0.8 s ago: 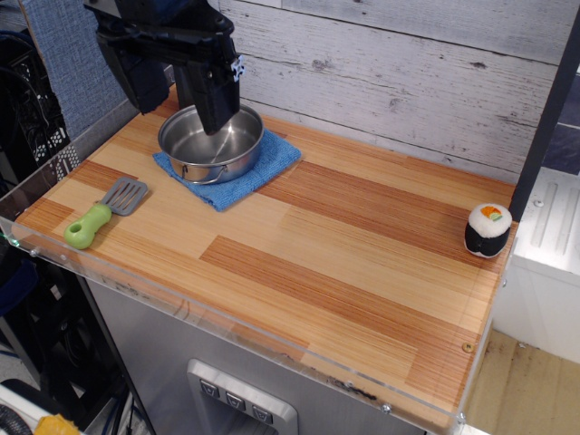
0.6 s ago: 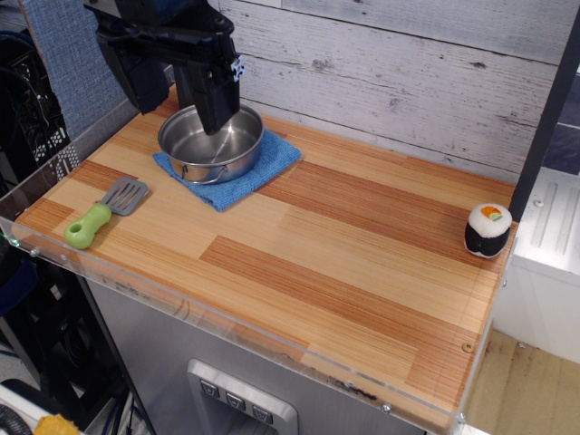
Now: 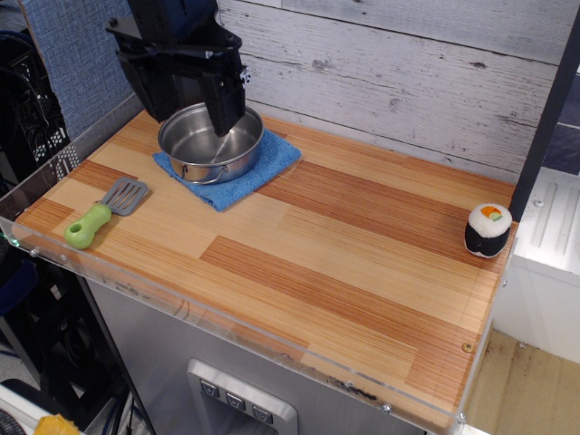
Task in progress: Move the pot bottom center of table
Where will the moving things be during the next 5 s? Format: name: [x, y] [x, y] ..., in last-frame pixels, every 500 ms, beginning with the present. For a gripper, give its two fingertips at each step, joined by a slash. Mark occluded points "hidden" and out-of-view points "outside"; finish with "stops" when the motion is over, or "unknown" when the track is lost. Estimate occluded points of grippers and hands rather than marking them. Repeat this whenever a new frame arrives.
silver metal pot: [211, 144] [211, 144] [210, 146] [208, 148] [190, 132] [263, 139] [327, 192] [293, 222] [276, 247] [291, 259] [295, 260]
black robot gripper: [163, 120]/[224, 135] [189, 122]/[240, 132] [210, 137]/[246, 146] [230, 152]/[251, 160] [230, 140]/[242, 148] [308, 158]/[321, 165] [375, 227]/[390, 235] [334, 256]/[348, 265] [314, 278]/[329, 288] [313, 217]/[356, 241] [210, 86]/[285, 111]

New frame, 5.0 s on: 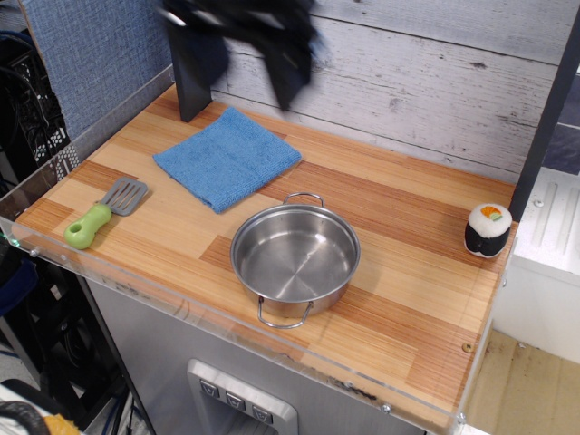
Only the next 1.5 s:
black robot gripper: [210, 86]/[285, 111] [201, 93]/[263, 108] [209, 105]/[270, 123] [221, 118]/[284, 141]

